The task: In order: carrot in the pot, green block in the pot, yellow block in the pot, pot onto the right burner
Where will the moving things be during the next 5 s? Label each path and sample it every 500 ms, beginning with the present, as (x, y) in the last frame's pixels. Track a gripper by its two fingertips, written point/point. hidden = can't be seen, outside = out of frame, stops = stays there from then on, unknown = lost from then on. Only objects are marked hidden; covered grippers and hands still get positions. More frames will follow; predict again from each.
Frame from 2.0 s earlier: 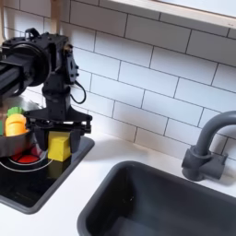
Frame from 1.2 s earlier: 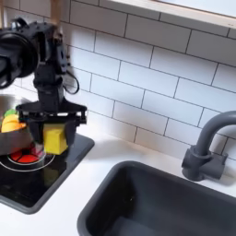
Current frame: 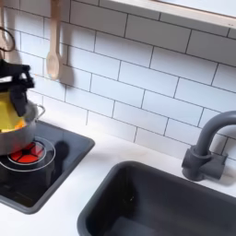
yellow block: (9, 110) (1, 100) (1, 101) (6, 103) (7, 114) (8, 124) (8, 126) (8, 126) (8, 126) (9, 126) (11, 126)
gripper: outside/(23, 107) outside outside/(2, 98) outside/(17, 98) outside/(20, 107) outside/(22, 105) outside/(29, 110) (3, 128)/(35, 124) (3, 128)/(35, 125) (3, 127)/(35, 124) (2, 117)/(33, 114)

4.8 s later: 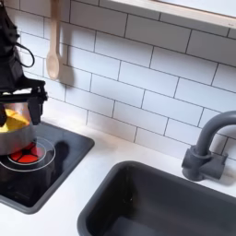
yellow block: (9, 126) (13, 126) (14, 125) (10, 126) (4, 130) (2, 133) (7, 134) (20, 135) (35, 136) (40, 137) (41, 137)
steel pot: (8, 125) (8, 125) (8, 125) (5, 126) (1, 128) (0, 132) (1, 133) (10, 135) (23, 136) (29, 137) (30, 137)
orange toy carrot: (14, 121) (11, 119) (10, 119) (5, 120) (0, 123) (0, 126) (0, 127) (6, 129) (17, 130) (22, 131) (23, 131)
green block: hidden hidden hidden hidden hidden hidden (0, 143) (5, 144) (14, 145) (18, 146) (19, 146)
gripper: (4, 120)/(35, 117) (2, 117)/(32, 114) (2, 127)/(32, 124) (9, 129)/(30, 126) (19, 127)/(23, 126) (21, 127)/(21, 127) (26, 127)/(26, 127) (47, 127)/(47, 127) (59, 130)/(59, 130) (63, 131)/(68, 131) (46, 128)/(73, 128)

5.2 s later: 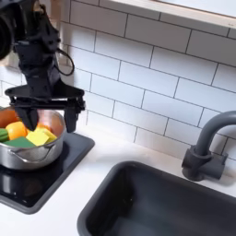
gripper: (38, 123)/(71, 123) (18, 98)/(53, 99) (11, 65)/(47, 67) (4, 32)/(42, 36) outside/(33, 8) outside/(33, 8) outside outside outside outside outside

